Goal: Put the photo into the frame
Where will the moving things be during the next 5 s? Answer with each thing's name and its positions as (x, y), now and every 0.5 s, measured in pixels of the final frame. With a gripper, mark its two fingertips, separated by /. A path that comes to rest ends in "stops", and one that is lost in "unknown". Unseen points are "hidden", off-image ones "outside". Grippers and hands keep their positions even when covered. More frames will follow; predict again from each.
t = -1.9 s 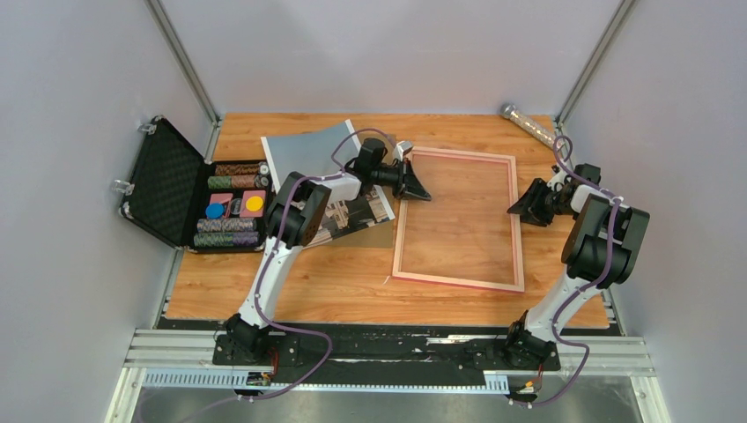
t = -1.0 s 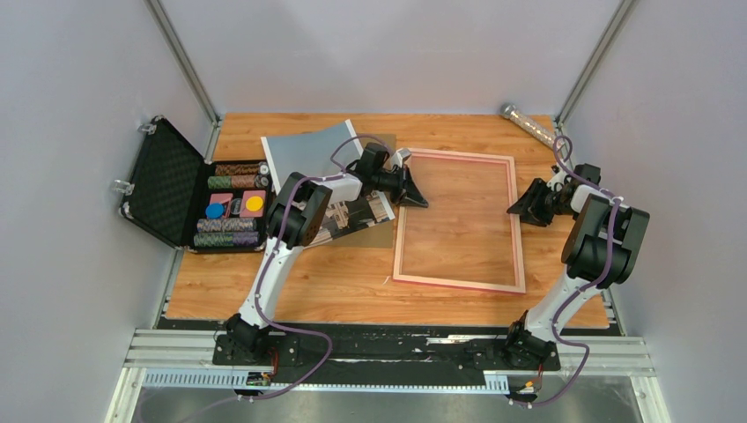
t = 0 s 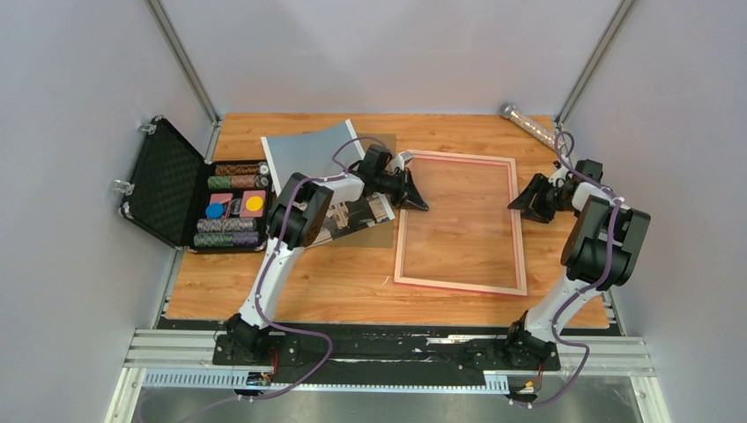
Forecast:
robot's right gripper: (509, 206)/(520, 214) (509, 195)/(520, 201) (466, 185)/(479, 185) (445, 197)/(458, 195) (446, 202)/(459, 200) (447, 208)/(459, 206) stops

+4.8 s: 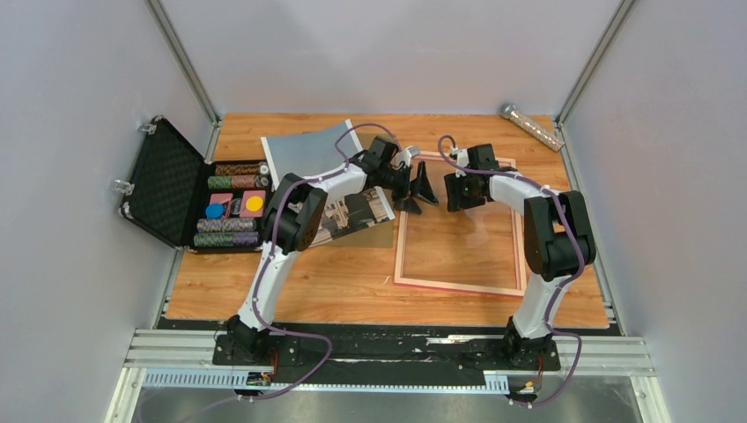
robot's left gripper: (420, 212)/(437, 204) (414, 211)/(433, 204) (407, 210)/(427, 203) (394, 206)/(415, 200) (387, 192)/(408, 192) (355, 184)/(377, 192) (327, 183)/(351, 200) (313, 190)/(339, 208) (292, 195)/(320, 210) (266, 202)/(295, 205) (275, 202)/(301, 200)
robot's right gripper: (451, 209)/(463, 206) (451, 209)/(464, 206) (451, 209)/(464, 206) (451, 209)/(464, 206) (452, 201)/(473, 196) (486, 183)/(514, 182) (509, 197)/(530, 200) (514, 205)/(522, 207) (515, 198)/(518, 199) (503, 180)/(520, 183) (416, 152)/(431, 147)

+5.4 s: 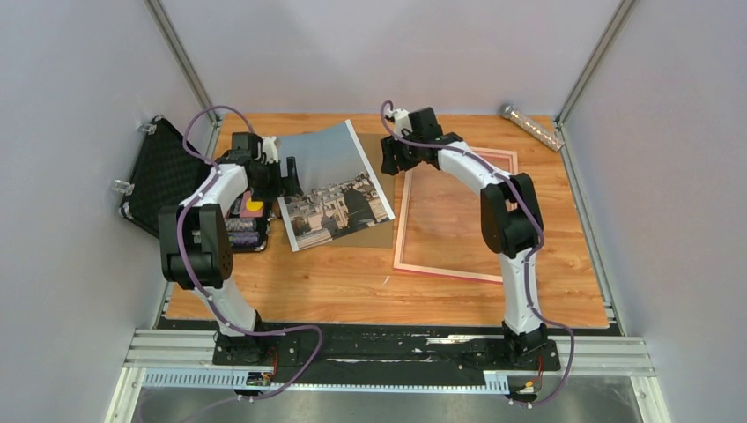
robot's left gripper: (276, 199)/(302, 195) (274, 203)/(301, 198) (275, 205)/(301, 199) (279, 205)/(304, 199) (281, 201)/(306, 195) (290, 197)/(313, 191) (293, 194)/(315, 188) (287, 195)/(311, 189) (290, 195)/(305, 190) (295, 191)/(300, 190) (296, 191)/(296, 190)
robot's right gripper: (383, 171)/(396, 165) (370, 178)/(382, 172) (369, 180)/(380, 175) stops

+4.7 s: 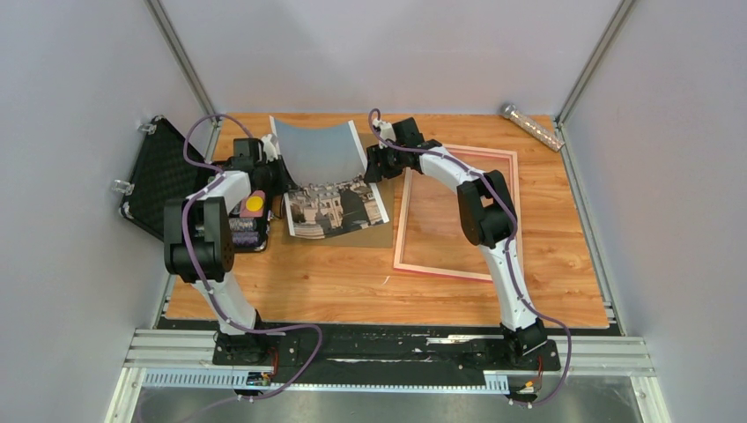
city photo with white back: (328, 179) (327, 179) (318, 170) (297, 143) (273, 109) (308, 146) (331, 180) (338, 189) (347, 195) stops
robot's left gripper: (294, 189)/(297, 188) (296, 190)/(296, 190) (293, 177)/(293, 177) (272, 140)/(272, 140) (261, 118)/(261, 118) (322, 165)/(322, 165) (348, 187)/(348, 187) (364, 203)/(364, 203) (377, 208)/(377, 208) (380, 211)/(383, 211) (385, 215)/(390, 216)
robot's right gripper: (366, 182)/(377, 178) (365, 182)/(378, 178) (366, 176)/(384, 172) (365, 152)/(384, 149) (368, 157)/(386, 155) (387, 152)/(404, 152) (394, 155)/(412, 159) (394, 172)/(411, 181) (390, 174)/(406, 184) stops

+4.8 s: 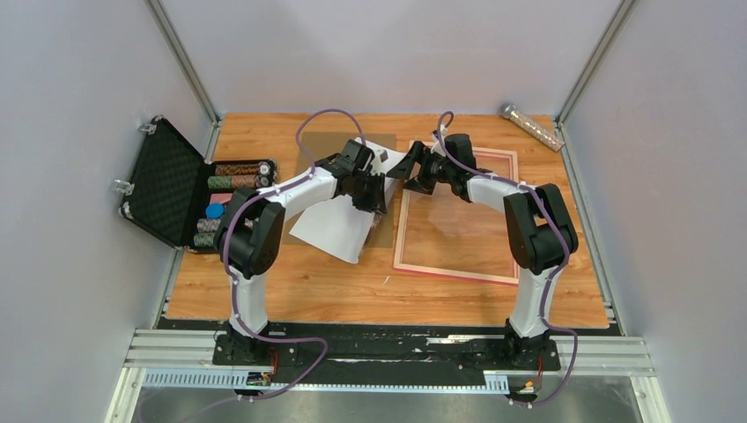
city photo with white back: (350, 199) (351, 200) (354, 201) (364, 202) (386, 194) (408, 186) (430, 195) (434, 199) (448, 208) (462, 219) (467, 220)
robot's left gripper: (383, 214)/(388, 214) (385, 221)/(393, 221) (383, 221)/(398, 222) (383, 223)/(405, 225) (382, 215)/(406, 219) (360, 177)/(382, 183) (351, 173)/(373, 181) (348, 182)/(370, 190) stops
robot's right gripper: (388, 174)/(403, 185) (386, 178)/(401, 189) (388, 184)/(403, 194) (393, 188)/(400, 193) (404, 188)/(405, 188) (443, 164)/(444, 164) (467, 176)/(467, 177) (470, 185)/(470, 186) (488, 194)/(489, 195) (506, 206)/(506, 207) (511, 203)/(512, 204)

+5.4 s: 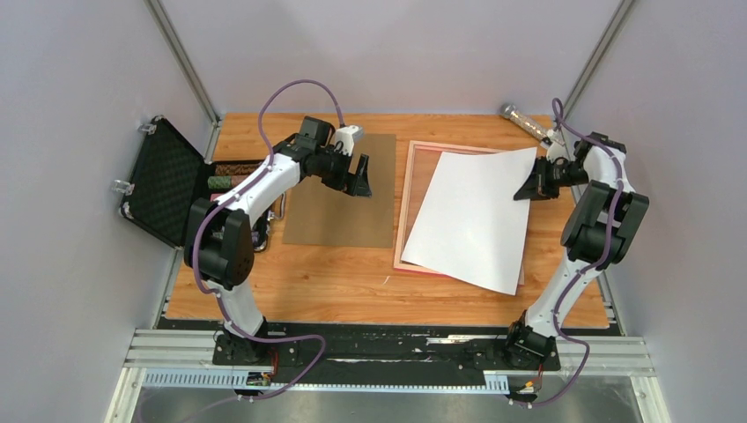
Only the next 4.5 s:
robot's right gripper: (515, 198)/(515, 198) (511, 200)/(511, 200) (505, 202)/(505, 202) (509, 193)/(510, 193) (508, 186)/(509, 186) (499, 185)/(500, 185) (496, 182)/(497, 182) (498, 195)/(499, 195) (498, 190)/(499, 190) (497, 187)/(498, 187)

